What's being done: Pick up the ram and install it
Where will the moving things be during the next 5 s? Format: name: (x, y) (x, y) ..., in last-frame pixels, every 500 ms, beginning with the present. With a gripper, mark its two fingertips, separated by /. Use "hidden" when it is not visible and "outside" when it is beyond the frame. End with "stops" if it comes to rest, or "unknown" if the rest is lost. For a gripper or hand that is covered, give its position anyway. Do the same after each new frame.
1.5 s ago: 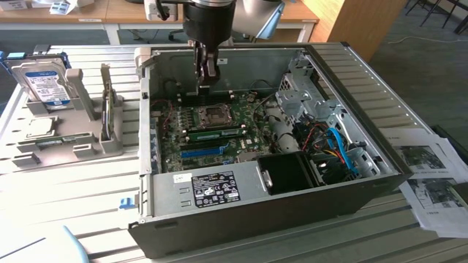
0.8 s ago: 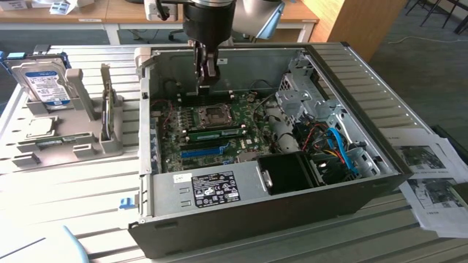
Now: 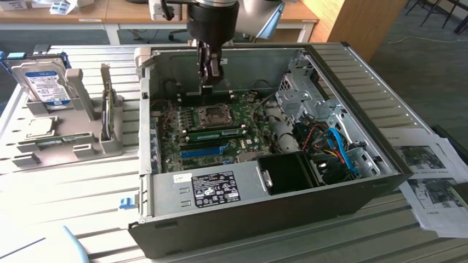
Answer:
robot gripper: (207, 95)/(207, 93) (211, 95)/(211, 93) (214, 95)/(214, 92) (218, 94)/(218, 92) (222, 94)/(222, 92) stops

